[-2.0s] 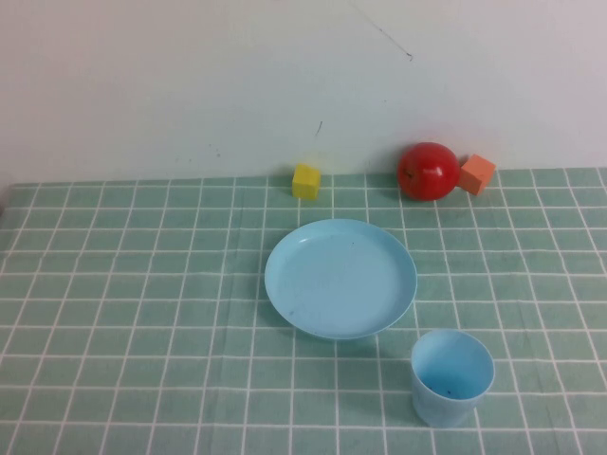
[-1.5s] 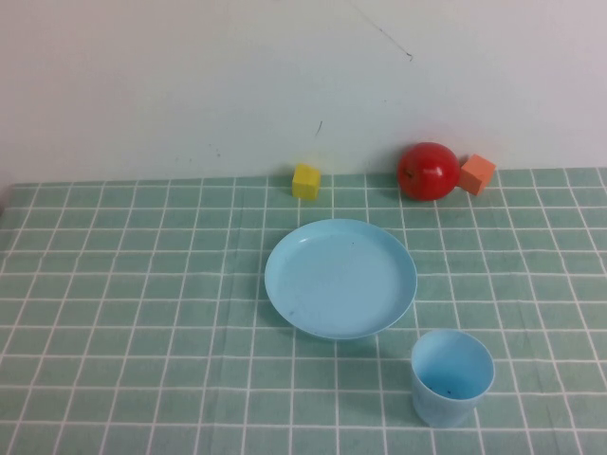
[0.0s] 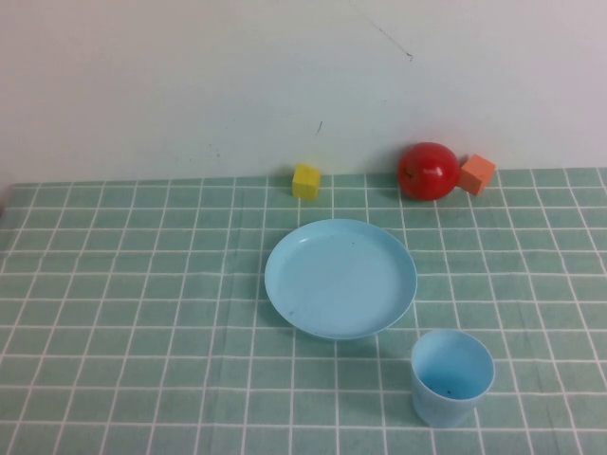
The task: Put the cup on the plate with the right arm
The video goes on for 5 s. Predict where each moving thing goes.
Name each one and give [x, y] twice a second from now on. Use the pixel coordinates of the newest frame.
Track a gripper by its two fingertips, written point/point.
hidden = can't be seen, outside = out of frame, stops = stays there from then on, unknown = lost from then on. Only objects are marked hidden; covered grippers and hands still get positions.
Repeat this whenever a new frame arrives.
robot's right gripper: outside outside outside outside outside outside outside outside [556, 272]/[556, 272] [475, 322]/[489, 289] [462, 353]/[476, 324]

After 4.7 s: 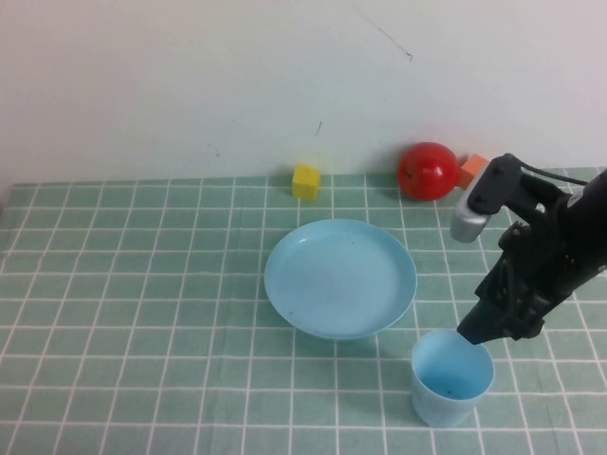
light blue cup: [451, 378] [460, 374] [425, 264] [355, 233] [349, 256] stops
robot's right gripper: [467, 330]/[482, 298] [464, 359]/[471, 345] [438, 230]/[438, 228] [356, 208]/[356, 207] [356, 237]/[360, 230] [349, 163]/[364, 139] outside outside outside outside outside

